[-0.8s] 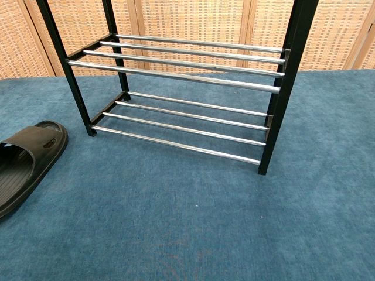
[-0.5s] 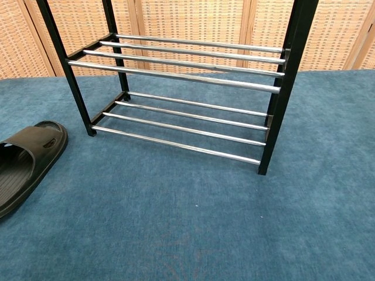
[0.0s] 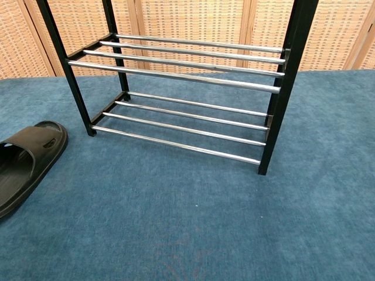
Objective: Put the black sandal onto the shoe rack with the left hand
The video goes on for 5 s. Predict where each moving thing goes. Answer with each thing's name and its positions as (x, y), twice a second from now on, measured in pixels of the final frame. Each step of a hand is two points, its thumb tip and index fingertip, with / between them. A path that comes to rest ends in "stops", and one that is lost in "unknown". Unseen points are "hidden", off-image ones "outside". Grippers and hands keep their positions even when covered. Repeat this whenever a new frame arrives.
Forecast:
black sandal: (19, 168) (21, 170) (24, 178) (27, 190) (29, 190) (29, 190) (29, 190) (30, 189) (32, 184) (29, 165) (27, 113)
black five-fingered robot hand: outside outside (12, 149)/(58, 126) (16, 168)/(70, 130) (0, 177)/(23, 120) outside (0, 224)/(1, 164) (5, 223)/(10, 159) (12, 213)/(17, 161) (13, 191)/(16, 147) (10, 143)/(11, 95)

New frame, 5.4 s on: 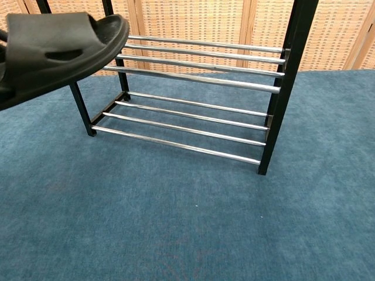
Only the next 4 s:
black sandal: (35, 60) (80, 32) (122, 35) (120, 34) (118, 29) (122, 37) (125, 48) stops
black five-fingered robot hand: (13, 93)/(15, 42) (76, 49)/(75, 15) (124, 47)/(110, 19) (122, 46)/(108, 23) (122, 40)/(106, 20) (119, 33)/(103, 10) (106, 35)/(97, 7) (70, 58)/(73, 19) (38, 80)/(49, 25)

